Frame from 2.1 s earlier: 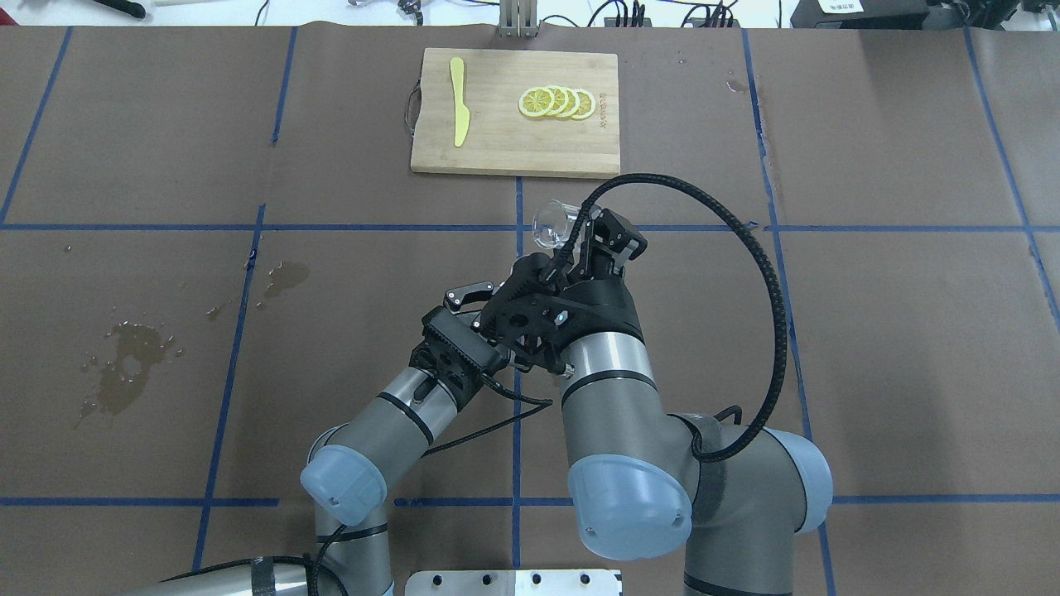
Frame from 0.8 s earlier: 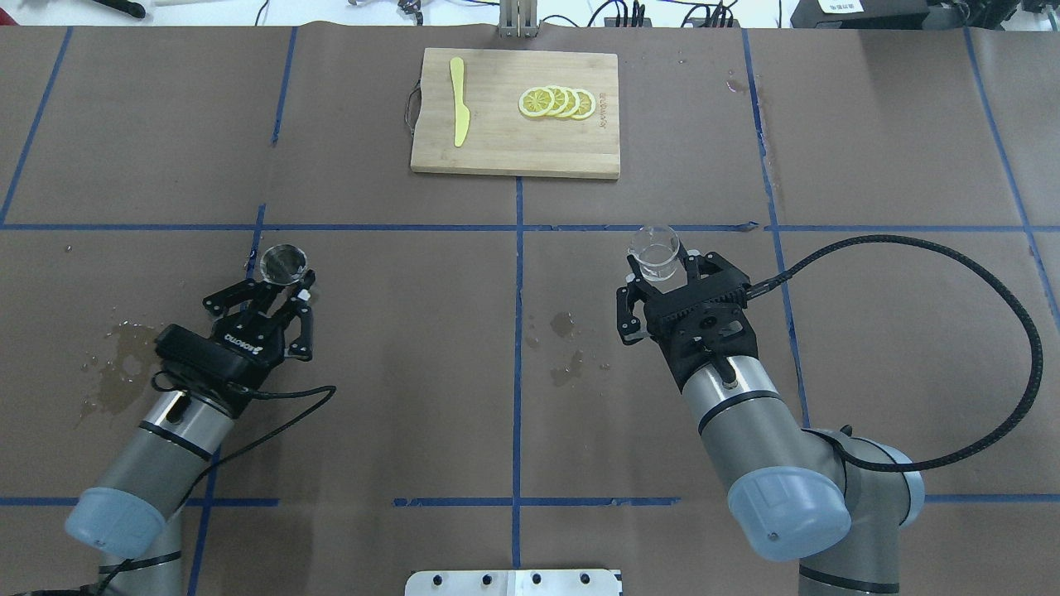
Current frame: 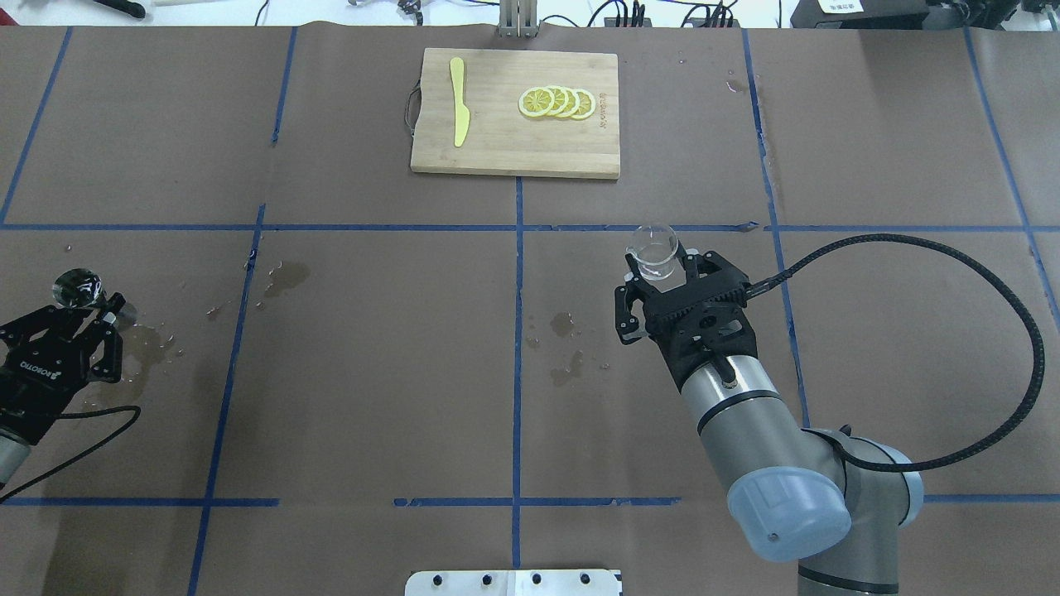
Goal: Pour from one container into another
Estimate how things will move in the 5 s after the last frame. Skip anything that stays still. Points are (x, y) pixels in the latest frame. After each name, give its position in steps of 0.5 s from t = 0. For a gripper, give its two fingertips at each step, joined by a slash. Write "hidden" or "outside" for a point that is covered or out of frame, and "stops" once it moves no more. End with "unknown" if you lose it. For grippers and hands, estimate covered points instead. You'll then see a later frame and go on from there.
steel jigger: (89, 298) (70, 307) (66, 321) (64, 337) (70, 348) (79, 357) (83, 363) stops
robot's left gripper: (106, 285)/(122, 292) (76, 299)/(91, 304) (75, 315)/(89, 319) (76, 332)/(91, 336) (86, 339)/(100, 343) (94, 347)/(108, 351) (100, 353)/(113, 357) stops

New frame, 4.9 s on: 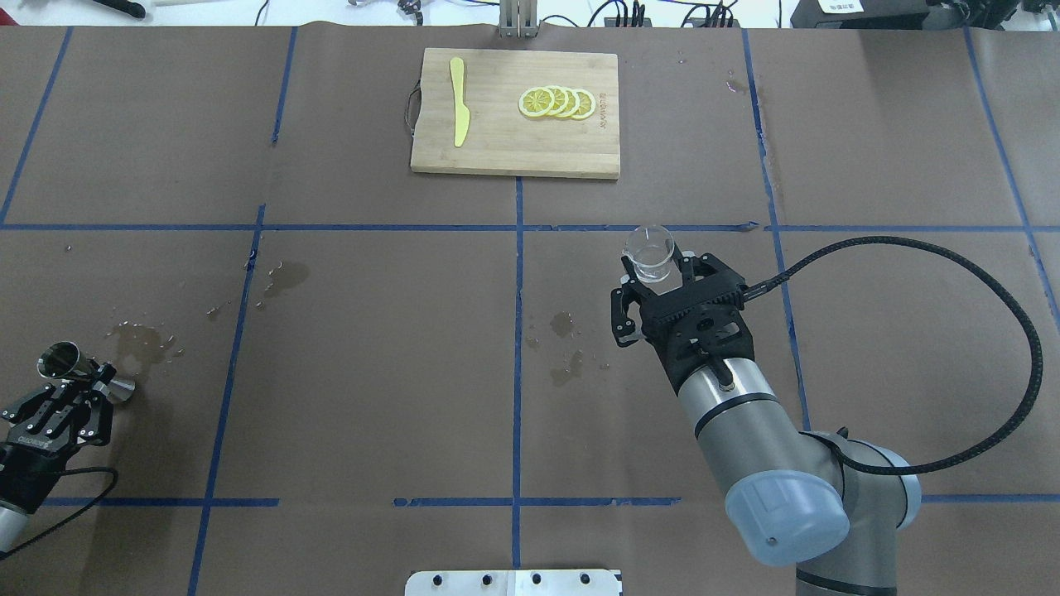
clear glass cup: (649, 253) (649, 253) (649, 253) (649, 253) (649, 253) (649, 253) (648, 253) (647, 253) (647, 253) (646, 253) (690, 264)
robot's left gripper: (97, 359)/(110, 362) (100, 363)/(114, 366) (103, 365)/(116, 368) (103, 365)/(116, 368) (92, 364)/(125, 373) (76, 368)/(134, 384) (84, 377)/(138, 397) (52, 390)/(102, 418) outside/(37, 446) outside outside
robot's right gripper: (627, 255)/(666, 240) (626, 254)/(665, 239) (626, 254)/(665, 239) (626, 254)/(665, 239) (625, 255)/(664, 240) (625, 254)/(664, 239) (625, 253)/(664, 238) (625, 253)/(664, 237) (622, 254)/(662, 239) (623, 255)/(662, 240) (649, 257)/(688, 245)

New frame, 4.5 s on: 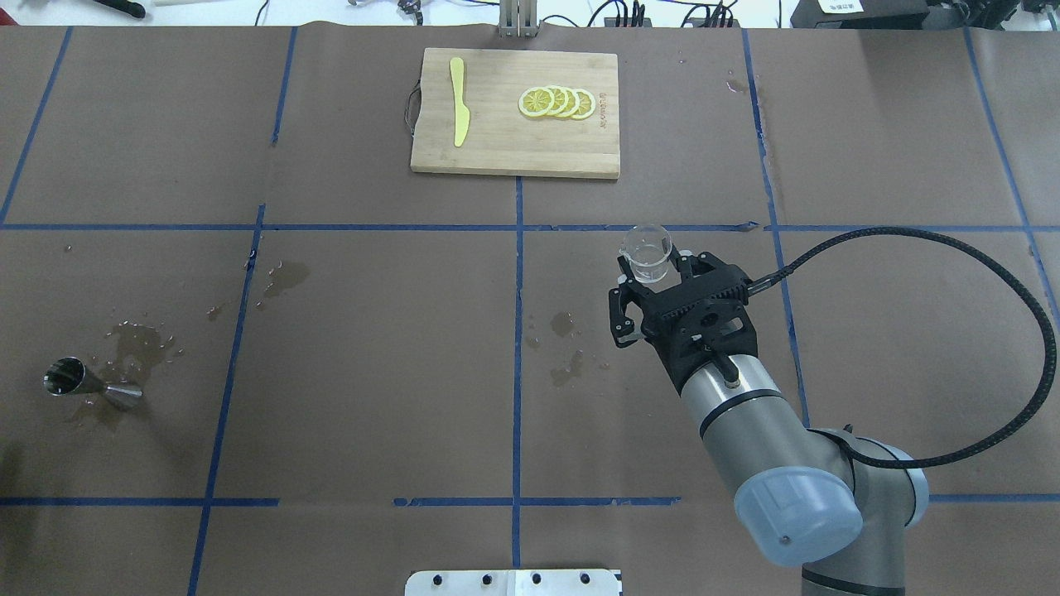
clear glass cup: (646, 253) (692, 264) (738, 275) (777, 286) (813, 296) (833, 303) (845, 310) (831, 318) (823, 324) (826, 329) (827, 333)
robot's right gripper: (623, 255)/(662, 240) (651, 257)/(690, 246) (704, 272)/(742, 264) (756, 289)/(792, 284) (789, 294)/(824, 290) (804, 299)/(836, 296) (814, 303)/(846, 301) (792, 317)/(823, 314) (786, 324)/(818, 321) (792, 325)/(826, 322) (784, 333)/(840, 327)

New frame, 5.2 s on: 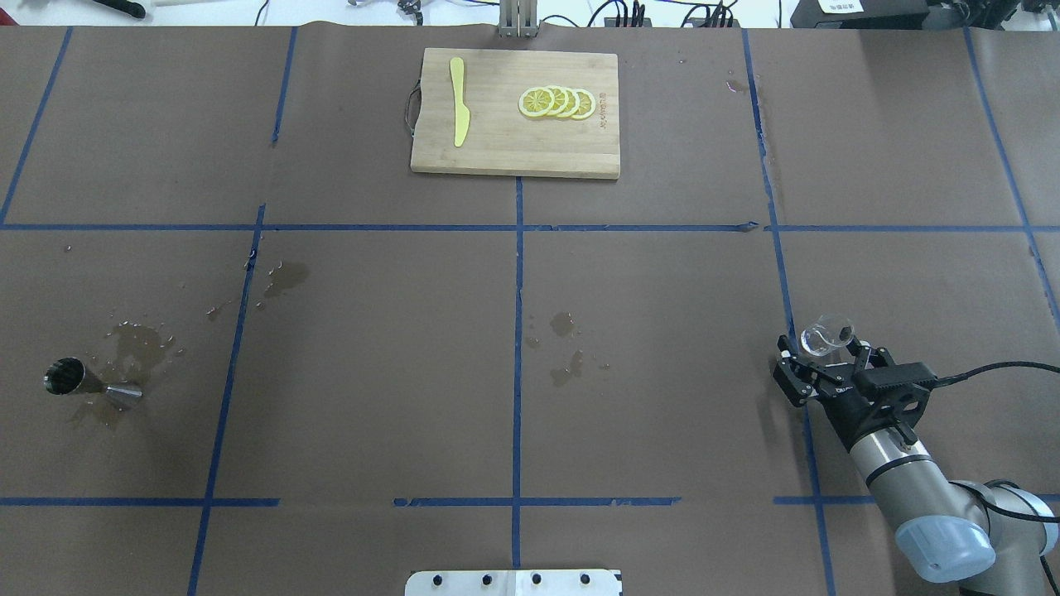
robot's right gripper: (782, 336)/(840, 329) (799, 362)/(856, 352) (866, 394)/(923, 379) (970, 337)/(1024, 324) outside outside outside outside stops

